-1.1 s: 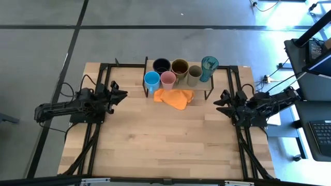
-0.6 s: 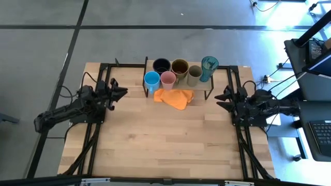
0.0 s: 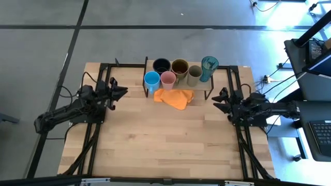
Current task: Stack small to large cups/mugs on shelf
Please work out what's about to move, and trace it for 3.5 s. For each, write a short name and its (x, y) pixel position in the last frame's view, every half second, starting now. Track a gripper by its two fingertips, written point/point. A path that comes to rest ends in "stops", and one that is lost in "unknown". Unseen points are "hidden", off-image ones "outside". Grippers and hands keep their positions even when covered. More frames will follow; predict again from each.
robot's left gripper: (128, 89)/(128, 91) (131, 95)/(130, 97) (132, 96)/(132, 98) stops
robot's right gripper: (213, 103)/(212, 98) (211, 105)/(209, 100) (208, 107)/(207, 102) (207, 110)/(206, 105) stops

